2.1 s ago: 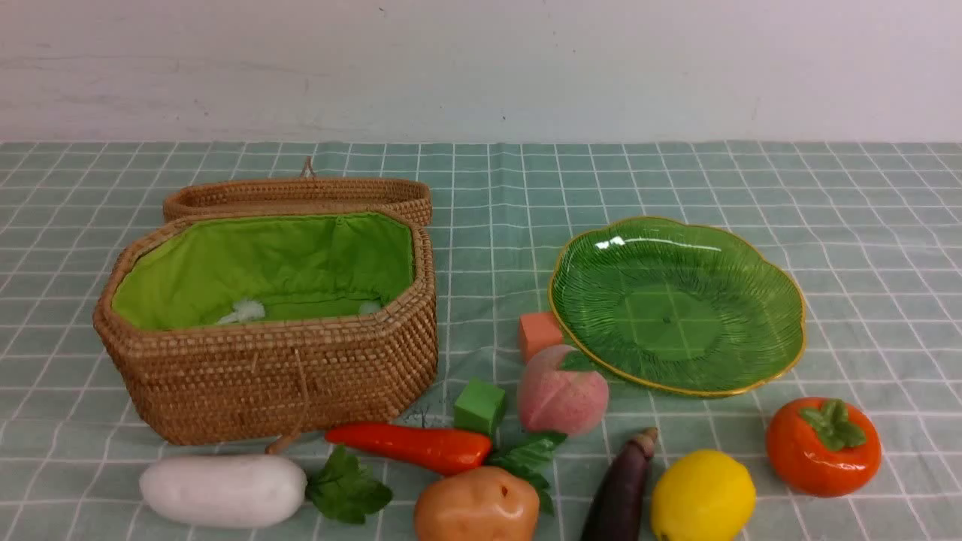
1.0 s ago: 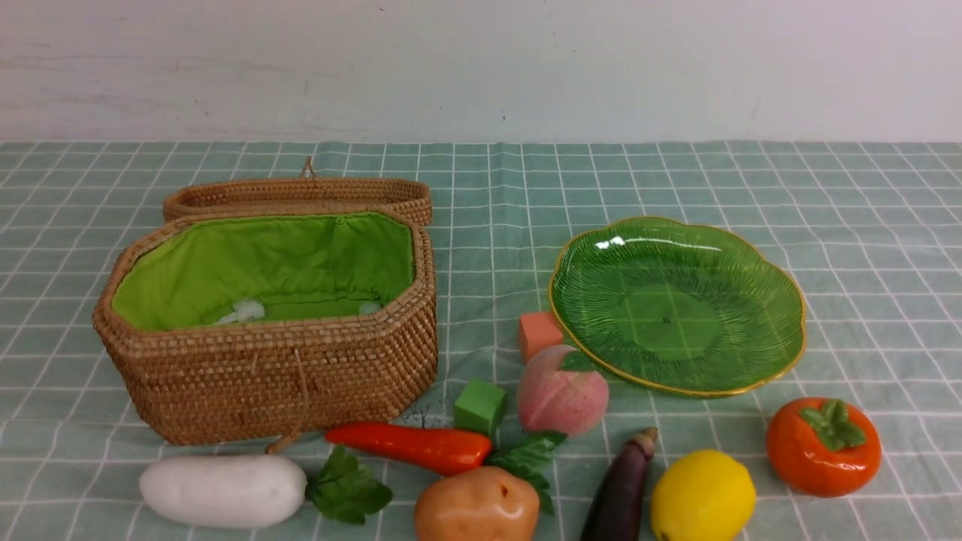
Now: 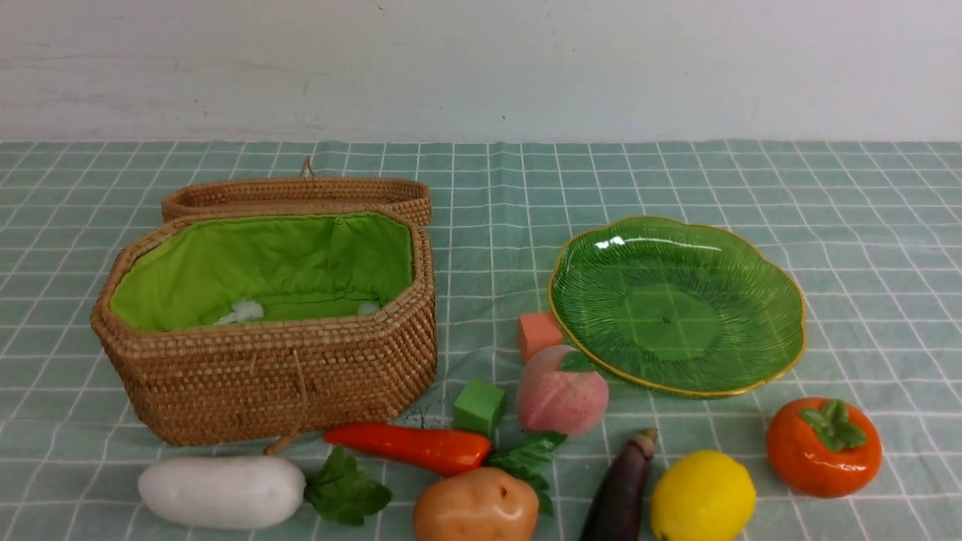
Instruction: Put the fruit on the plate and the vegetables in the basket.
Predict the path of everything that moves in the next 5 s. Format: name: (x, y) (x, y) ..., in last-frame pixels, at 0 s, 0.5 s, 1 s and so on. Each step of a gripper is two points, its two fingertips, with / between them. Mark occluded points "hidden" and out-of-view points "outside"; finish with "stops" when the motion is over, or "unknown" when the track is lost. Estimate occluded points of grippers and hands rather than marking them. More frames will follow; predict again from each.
white radish with leaves: (253, 490) (253, 490) (253, 490) (253, 490) (253, 490) (253, 490) (257, 491) (256, 508) (224, 512) (200, 368) (233, 235)
robot's left gripper: outside outside outside/(32, 411) (108, 482)/(133, 521) (209, 451)/outside (227, 471)/outside (236, 465)/outside (248, 479)/outside (193, 496)/outside (148, 356)/(194, 427) (225, 183)/(251, 251)

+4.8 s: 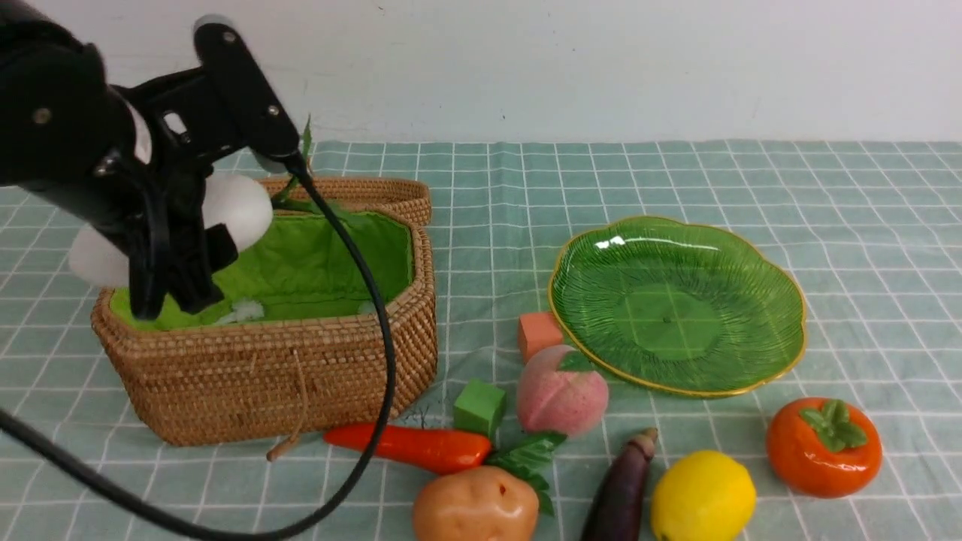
white radish with leaves: (195, 227) (289, 246) (296, 279) (300, 311) hidden hidden (301, 320) stops
brown potato: (476, 509) (476, 509) (476, 509) (476, 509) (476, 509) (476, 509) (479, 512) (468, 517) (432, 488) (364, 406) (297, 323)
robot's left gripper: (173, 200)/(212, 270) (275, 214)/(301, 275) (280, 219)/(316, 282) (264, 227)/(315, 285) (394, 419)/(444, 489) (462, 425)/(491, 512) (482, 481)/outside (478, 485)/outside (464, 484)/outside (451, 365)/(487, 442) (229, 175)/(287, 222)

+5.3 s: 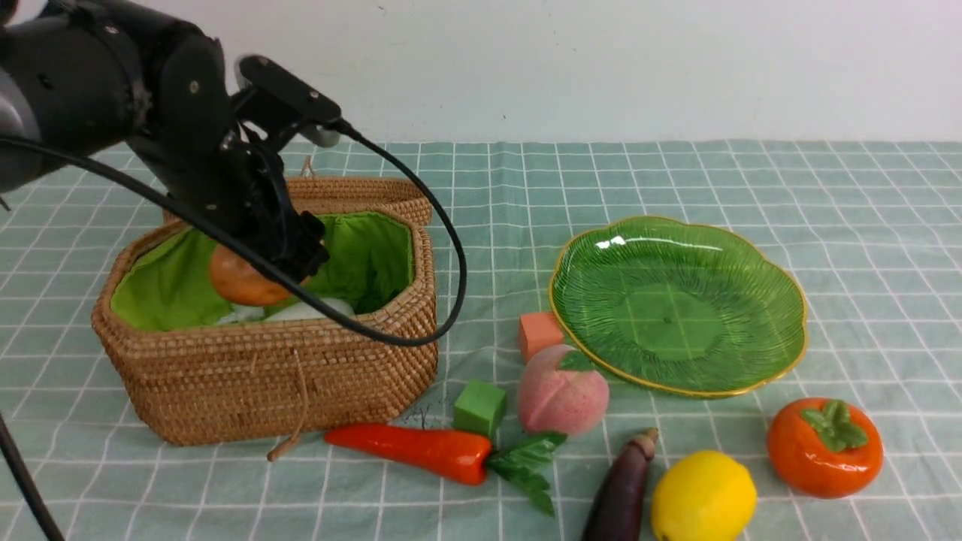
brown potato: (257, 274) (298, 303) (340, 319) (337, 322) (334, 325) hidden hidden hidden hidden (334, 325) (334, 325)
red-orange carrot with leaves: (448, 457) (448, 457) (448, 457) (448, 457) (448, 457) (448, 457) (446, 465) (411, 416) (354, 326) (305, 252) (299, 253)
robot's left gripper: (249, 229)/(302, 268) (271, 269)/(331, 308) (271, 242)/(329, 289) (398, 357)/(391, 431) (445, 406)/(431, 475) (457, 418)/(445, 484) (450, 447)/(443, 500) (455, 465)/(451, 506) (448, 401)/(445, 448) (276, 205)/(282, 254) (299, 249)/(310, 286)

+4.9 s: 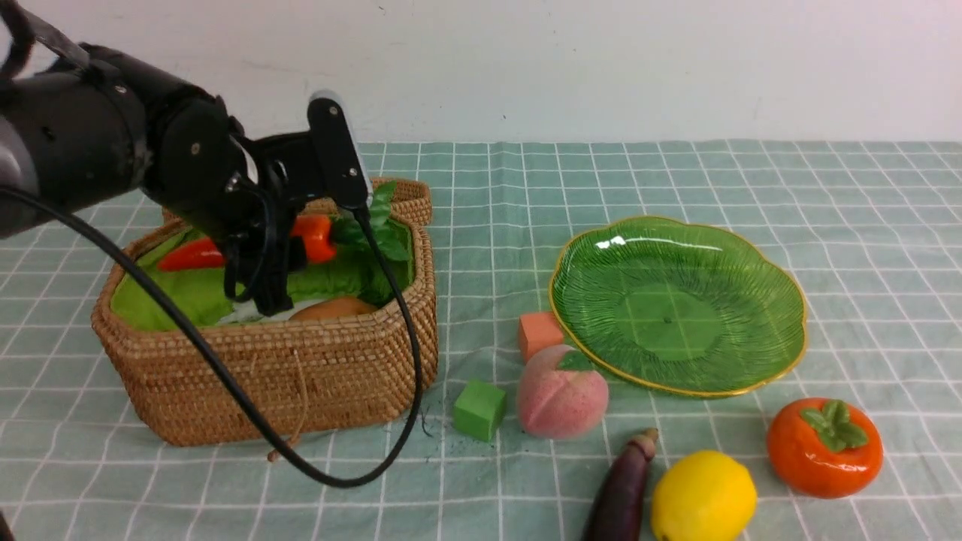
red-orange carrot with leaves: (293, 243) (300, 274) (296, 284) stops
robot's left gripper: (287, 224)/(297, 264) (296, 243)/(318, 290) (198, 204)/(244, 264) outside outside outside outside outside outside stops

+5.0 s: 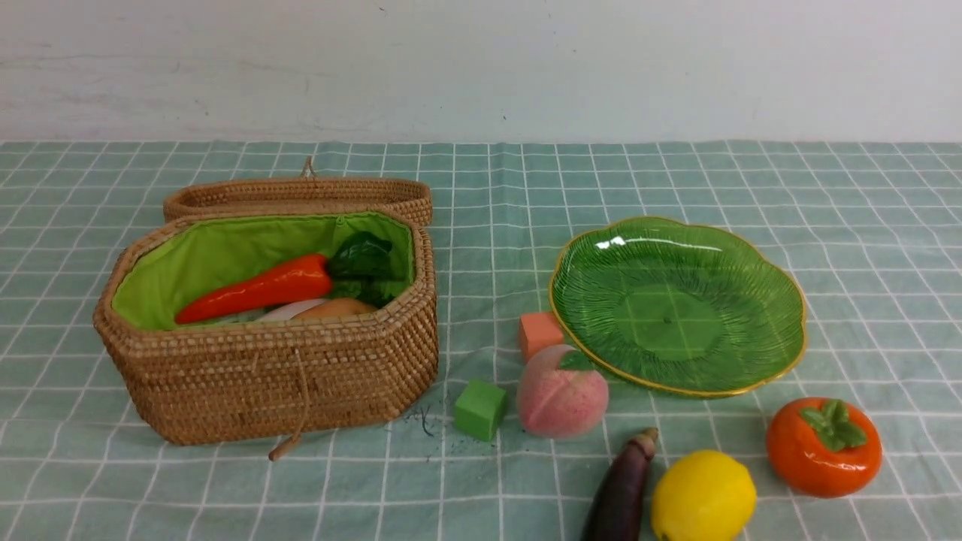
orange persimmon: (824, 446) (824, 446) (824, 446) (824, 446) (824, 446) (824, 442) (813, 430) (812, 436) (811, 411) (728, 274) (489, 187)
robot's right gripper: outside outside outside outside (884, 422)/(941, 463) (846, 430)/(896, 470) (819, 418)/(857, 458) (819, 425)/(857, 460) (828, 412)/(867, 444) (741, 239)/(776, 263) (484, 145)/(528, 160)

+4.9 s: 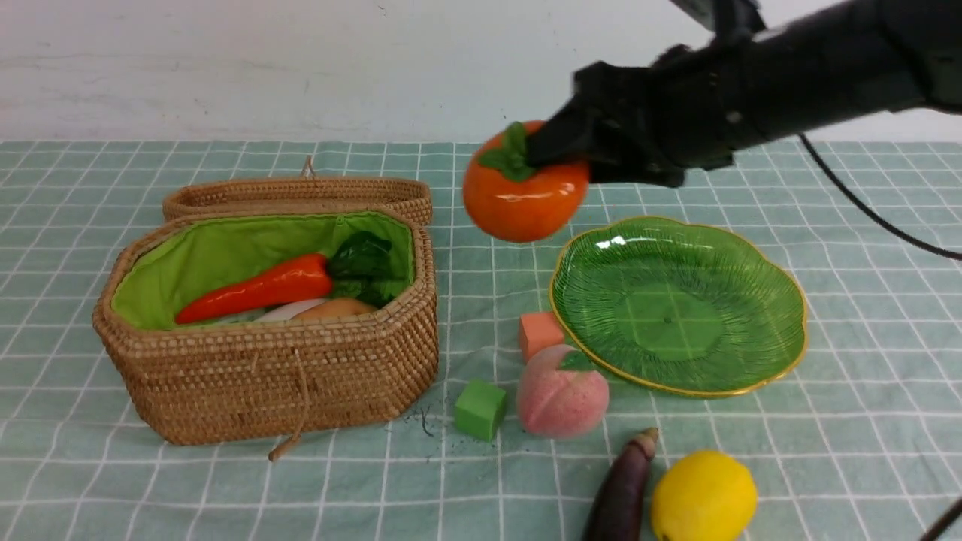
orange persimmon: (526, 182) (340, 206) (338, 201) (537, 159) (642, 214) (646, 279) (640, 305) (647, 306) stops
robot's right gripper: (530, 152)/(573, 168) (342, 174)/(390, 184) (341, 172)/(388, 182) (544, 129)/(582, 144) (664, 182)/(699, 195) (648, 272)/(683, 286) (640, 290)/(674, 306) (682, 271)/(745, 286) (771, 272)/(852, 293) (717, 478)/(799, 518) (701, 467)/(779, 517)

